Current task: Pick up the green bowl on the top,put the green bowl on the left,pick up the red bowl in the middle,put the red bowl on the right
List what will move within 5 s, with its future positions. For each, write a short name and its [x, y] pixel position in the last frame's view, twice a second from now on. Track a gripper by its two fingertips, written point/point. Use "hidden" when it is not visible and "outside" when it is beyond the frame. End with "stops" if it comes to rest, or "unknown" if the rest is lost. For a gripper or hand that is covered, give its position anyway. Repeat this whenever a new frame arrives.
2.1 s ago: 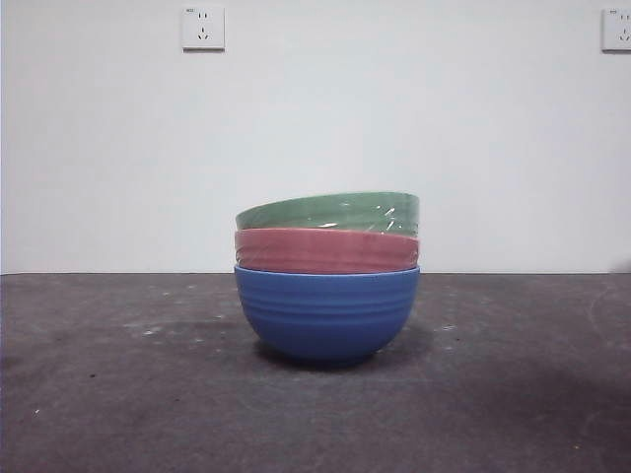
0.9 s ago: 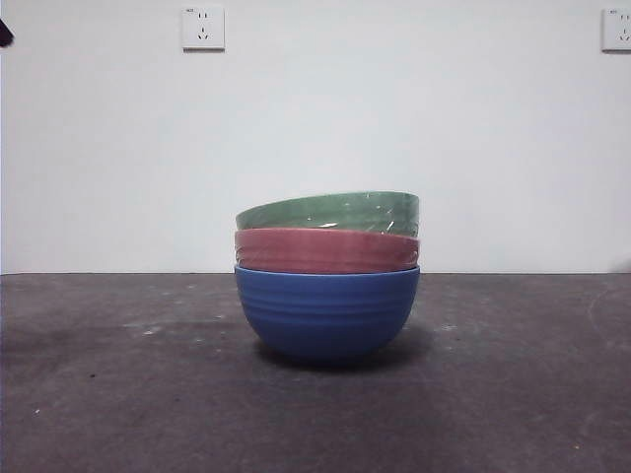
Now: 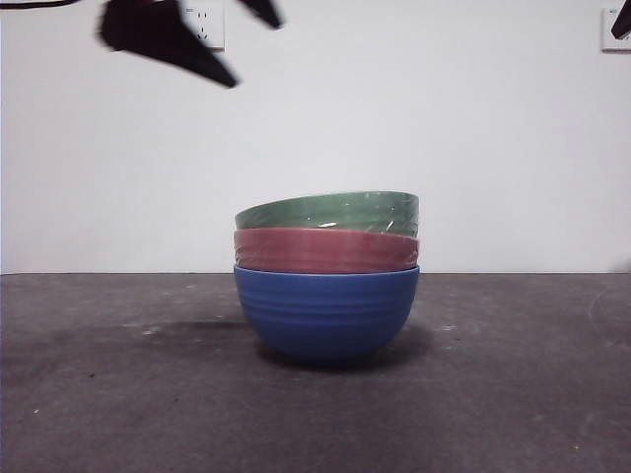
green bowl: [328, 244] [328, 244] [326, 243] [283, 201] [175, 109] [42, 207] [99, 302] [114, 310] stops
red bowl: [326, 277] [326, 277] [325, 276] [309, 270] [321, 275] [321, 275] [321, 275] [321, 275] [321, 275] [321, 275] [344, 237]
blue bowl: [326, 314] [326, 314] [325, 314] [312, 305] [321, 309] stops
left gripper: [235, 85]/[278, 26] [318, 192]/[360, 189] [328, 206]/[348, 211] [314, 163]/[327, 168] [217, 63]/[226, 70] [90, 159]/[101, 166] [140, 260]/[157, 265] [128, 196]/[171, 191] outside outside outside
right gripper: [592, 0]/[615, 36] [594, 0]/[617, 38] [594, 0]/[617, 38] [594, 0]/[617, 38] [594, 0]/[617, 39] [592, 0]/[615, 41] [584, 0]/[609, 50] [543, 9]/[575, 52] [394, 89]/[435, 114] [304, 215]/[334, 215] [313, 226]/[330, 216]

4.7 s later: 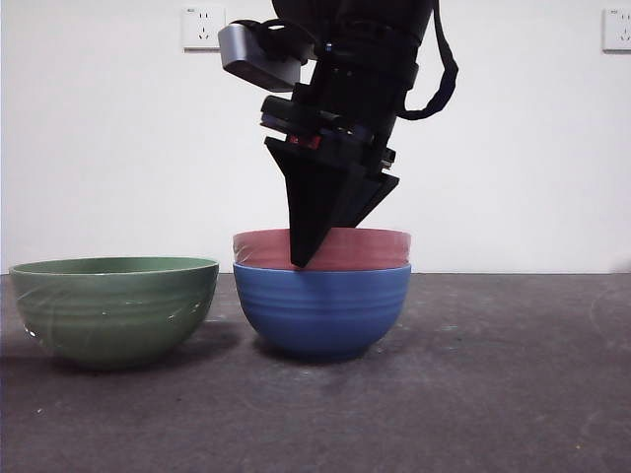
red bowl: [321, 275] [359, 213] [439, 162] [608, 188] [537, 305] [528, 314] stops
right gripper: [299, 266]/[319, 255] [321, 200]/[336, 192] [388, 145]/[399, 138] [549, 168]/[561, 161] [466, 292]/[481, 282] outside outside outside outside outside outside

